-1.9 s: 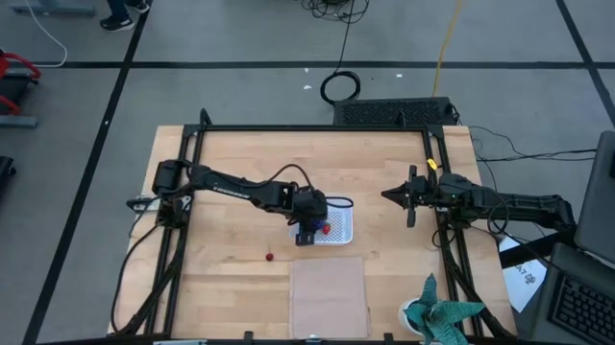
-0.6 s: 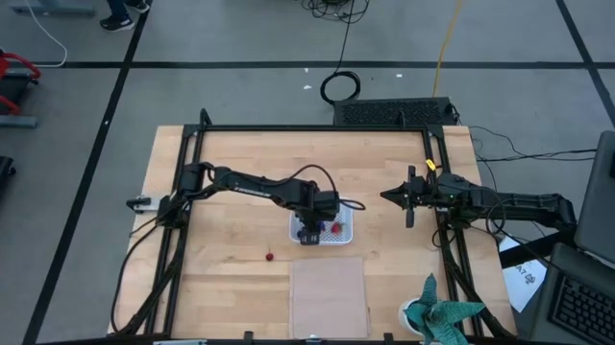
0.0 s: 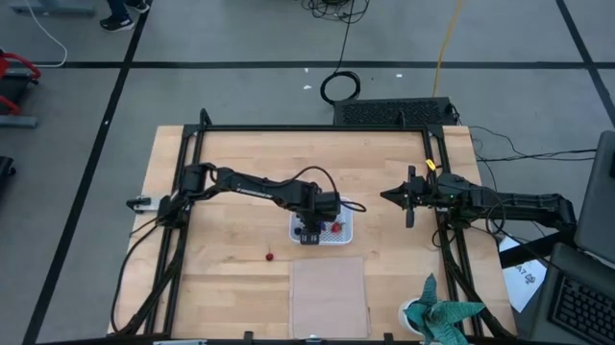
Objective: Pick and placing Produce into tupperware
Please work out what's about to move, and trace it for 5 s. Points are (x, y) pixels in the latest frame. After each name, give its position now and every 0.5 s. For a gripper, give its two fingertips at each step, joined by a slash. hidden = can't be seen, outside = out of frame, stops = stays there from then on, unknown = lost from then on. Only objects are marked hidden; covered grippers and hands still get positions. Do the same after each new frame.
robot's left gripper: (319, 215)/(318, 228) (320, 217)/(319, 230) (320, 214)/(318, 233) (326, 206)/(322, 226) (327, 212)/(326, 218) (327, 215)/(326, 217) (328, 200)/(328, 200) (301, 186)/(301, 186) (299, 194)/(299, 194) (270, 197)/(270, 197) (256, 190)/(256, 190)

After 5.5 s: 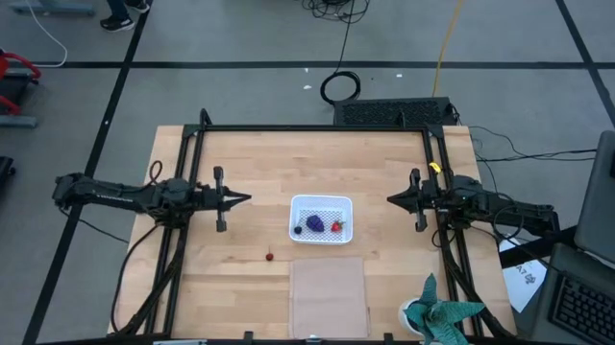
robot's left gripper: (251, 197)/(251, 197) (251, 197)/(251, 197) (252, 195)/(252, 195) (252, 198)/(252, 198) (253, 199)/(253, 201) (253, 199)/(253, 200) (253, 199)/(253, 200) (253, 199)/(253, 200) (253, 198)/(253, 200) (254, 200)/(254, 201) (256, 206)/(256, 208)

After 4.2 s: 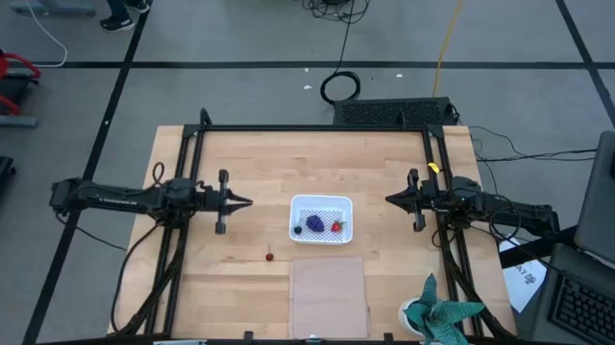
robot's left gripper: (253, 202)/(253, 204) (254, 200)/(254, 202) (263, 211)/(263, 212) (264, 235)/(264, 239) (269, 239)/(265, 263) (273, 245)/(267, 265) (275, 247)/(266, 267) (276, 250)/(266, 267) (276, 253)/(268, 266) (274, 257)/(270, 264) (276, 240)/(274, 246)

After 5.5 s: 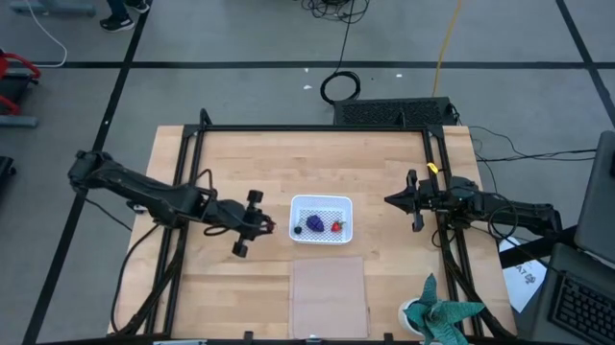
dark red cherry: (270, 227) (256, 205) (256, 205) (259, 198) (264, 193) hidden hidden hidden hidden hidden (330, 223)
robot's left gripper: (276, 226)/(274, 232) (261, 203)/(261, 210) (260, 203)/(260, 209) (261, 191)/(261, 197) (281, 193)/(281, 199) (314, 207)/(312, 213) (332, 216)/(330, 221) stops

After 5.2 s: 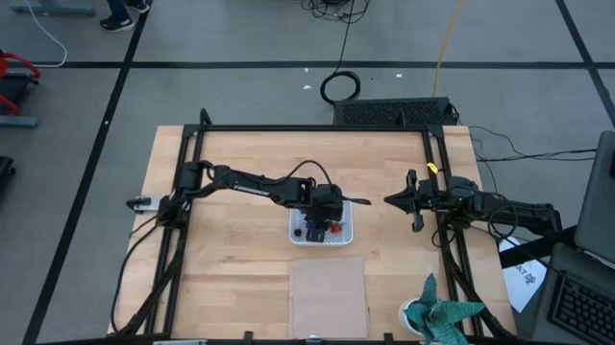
robot's left gripper: (333, 215)/(331, 225) (334, 206)/(331, 218) (320, 203)/(320, 204) (309, 203)/(309, 203) (279, 189)/(279, 189) (251, 203)/(251, 203) (247, 207)/(247, 207) (242, 207)/(242, 207) stops

